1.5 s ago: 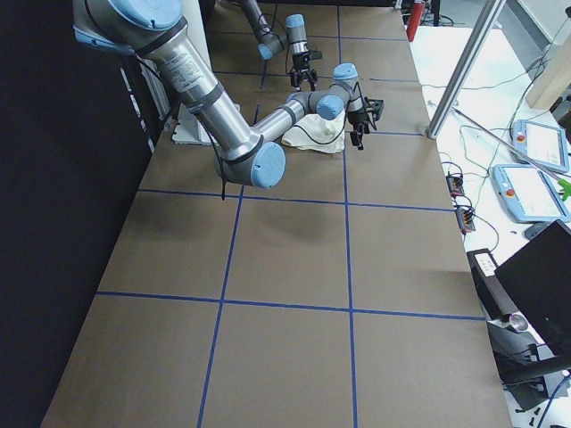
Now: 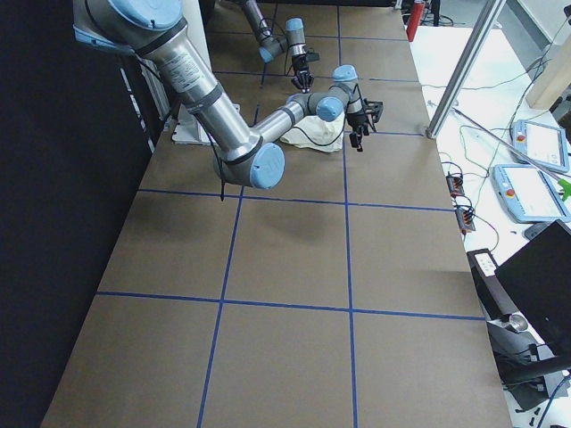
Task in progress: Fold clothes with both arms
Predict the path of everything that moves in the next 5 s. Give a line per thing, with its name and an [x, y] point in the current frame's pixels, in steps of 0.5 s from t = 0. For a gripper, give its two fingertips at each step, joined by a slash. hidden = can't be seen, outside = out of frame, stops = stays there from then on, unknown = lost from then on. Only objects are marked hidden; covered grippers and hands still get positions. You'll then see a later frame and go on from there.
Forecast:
robot's left gripper: [307, 99]/[307, 99] [306, 99]/[306, 99] [300, 103]/[300, 103] [298, 101]/[298, 101] [320, 84]/[310, 85] [326, 87]/[323, 86] [327, 98]/[329, 97] [329, 103]/[332, 102] [329, 107]/[332, 106] [329, 106]/[333, 105] [334, 102]/[337, 100]

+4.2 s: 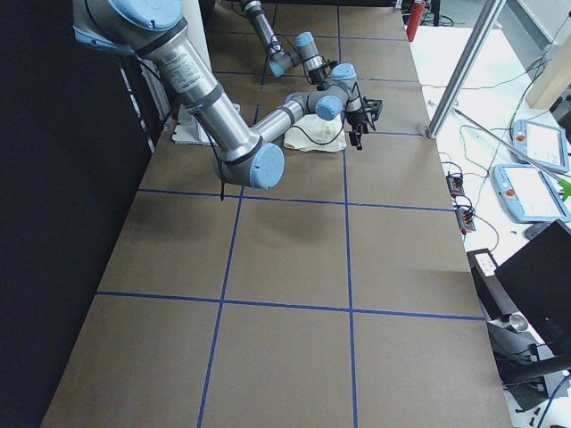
robot's left gripper: [328, 107]/[332, 107] [331, 104]/[334, 102] [335, 103]/[339, 101] [337, 105]/[342, 104] [338, 106]/[342, 106] [344, 98]/[347, 98] [350, 80]/[350, 80] stops
robot's right gripper: [366, 135]/[360, 149] [366, 135]/[360, 150] [366, 135]/[360, 150] [366, 135]/[360, 150] [365, 136]/[360, 151] [366, 133]/[360, 148] [355, 125]/[350, 140] [335, 122]/[332, 136] [324, 121]/[324, 133] [321, 119]/[322, 129] [332, 125]/[333, 134]

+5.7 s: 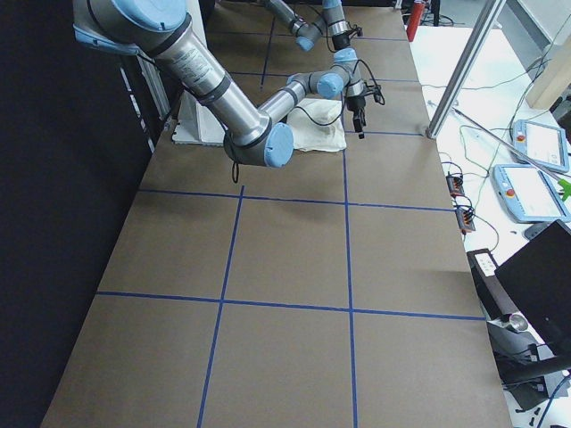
robot's left gripper: [351, 75]/[350, 76] [361, 61]/[357, 67] [377, 17]/[368, 28] outside outside outside outside outside outside stops
robot's right gripper: [364, 127]/[362, 139] [377, 139]/[381, 155] [376, 186]/[387, 206] [348, 250]/[356, 279] [316, 286]/[316, 320] [311, 298]/[312, 332] [308, 300]/[308, 335] [305, 302]/[305, 336] stops

